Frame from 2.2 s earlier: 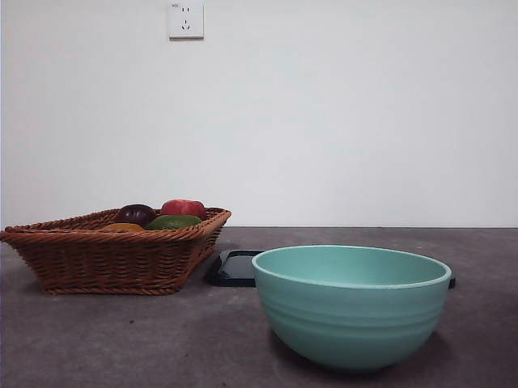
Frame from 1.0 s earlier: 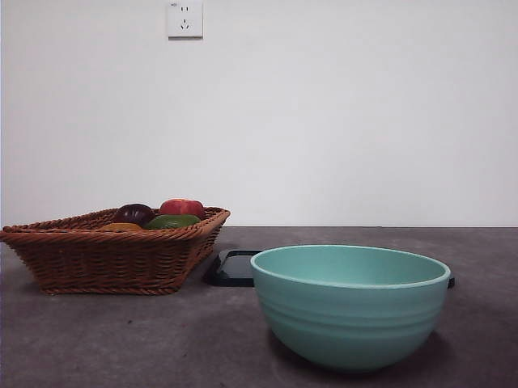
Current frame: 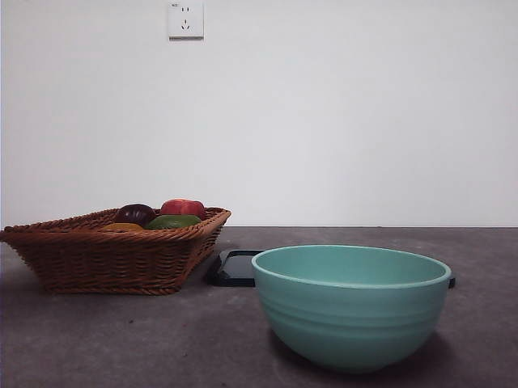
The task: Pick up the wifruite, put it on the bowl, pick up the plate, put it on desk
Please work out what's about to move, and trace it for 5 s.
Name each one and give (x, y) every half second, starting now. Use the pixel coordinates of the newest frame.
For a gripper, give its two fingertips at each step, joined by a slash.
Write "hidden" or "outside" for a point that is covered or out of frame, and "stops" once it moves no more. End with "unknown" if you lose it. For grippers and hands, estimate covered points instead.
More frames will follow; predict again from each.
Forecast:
orange fruit: (121, 241) (121, 241) (121, 241) (121, 241) (121, 241) (121, 241) (120, 241) (116, 234) (111, 174) (70, 23) hidden
left gripper: outside (59, 37)/(67, 25) (67, 32)/(78, 10) (38, 56)/(84, 24) (2, 86)/(91, 46) (85, 159)/(166, 152) (83, 239)/(156, 237) (84, 251)/(141, 251) (89, 183)/(141, 187) outside outside

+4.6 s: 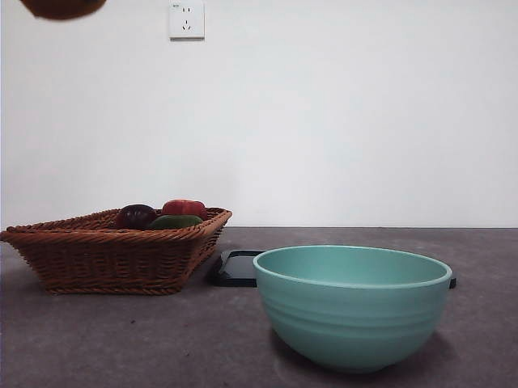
orange fruit: (63, 1) hidden hidden (336, 143) (346, 264) (343, 285) (345, 295) (347, 306) stops
left gripper: outside outside outside (298, 179)/(388, 164) (306, 290)/(392, 294) (301, 306)/(386, 307) (296, 305)/(403, 305) (280, 198)/(409, 173) outside outside outside

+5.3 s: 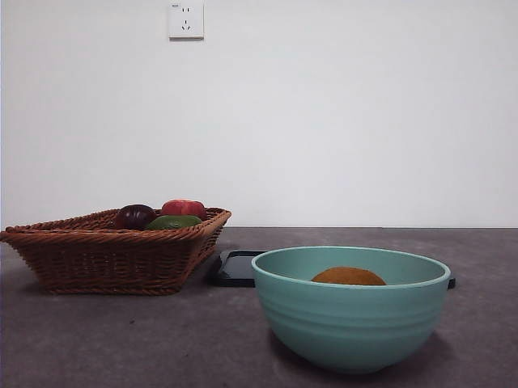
orange fruit: (347, 306) (347, 306) (347, 306) (347, 306) (343, 304) (331, 301) (322, 256) (303, 214) (291, 231) hidden hidden
teal bowl: (351, 306) (351, 306) (351, 306) (351, 306) (351, 306) (353, 304) (345, 255) (319, 214) (303, 237) (304, 245) (304, 245)
right gripper: outside outside outside (401, 127)/(494, 169) (399, 256)/(483, 254) (400, 292)/(441, 286) (394, 239)/(405, 235) (362, 201)/(371, 200) (341, 228)/(364, 229) (340, 233)/(385, 237) outside

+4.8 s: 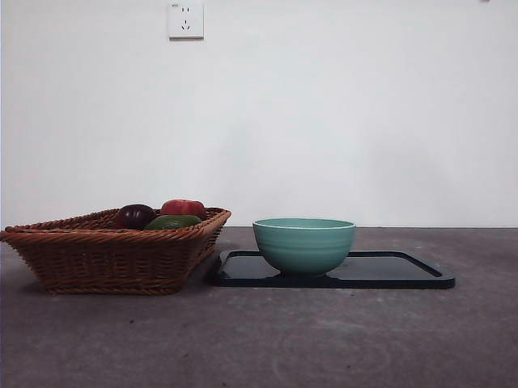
left gripper: outside outside outside outside outside (257, 84)/(346, 47) (263, 139)/(344, 121) (266, 213)/(338, 209) (267, 239)/(334, 238) (272, 242)/(333, 242) (278, 248)/(325, 249)

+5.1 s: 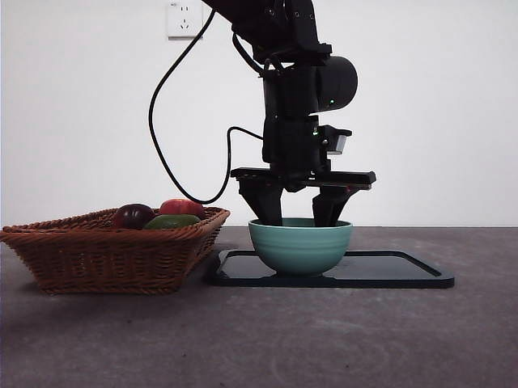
orange fruit: hidden (300, 193) (301, 91) hidden (27, 69) (99, 194) (121, 227) (121, 240) stops
left gripper: (279, 250)/(321, 251) (282, 191)/(325, 195) (280, 91)/(328, 88) outside (17, 80)/(60, 66) (78, 192)/(133, 195) (104, 226)/(151, 230) (100, 236)/(155, 238) (79, 122)/(154, 118) outside outside

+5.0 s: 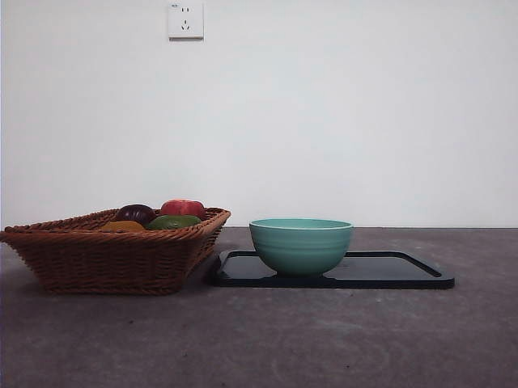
teal bowl: (300, 246) (300, 246) (300, 246) (300, 246) (297, 244) (334, 129) (358, 215) (338, 290) (334, 303) stops
right gripper: outside (359, 37)/(456, 75) (318, 139)/(401, 160) (311, 216)/(377, 228) (333, 236)/(349, 238) (382, 119)/(392, 118) (408, 193)/(420, 191) (391, 278)/(402, 273) (367, 280)/(432, 288) (395, 34)/(479, 92) outside

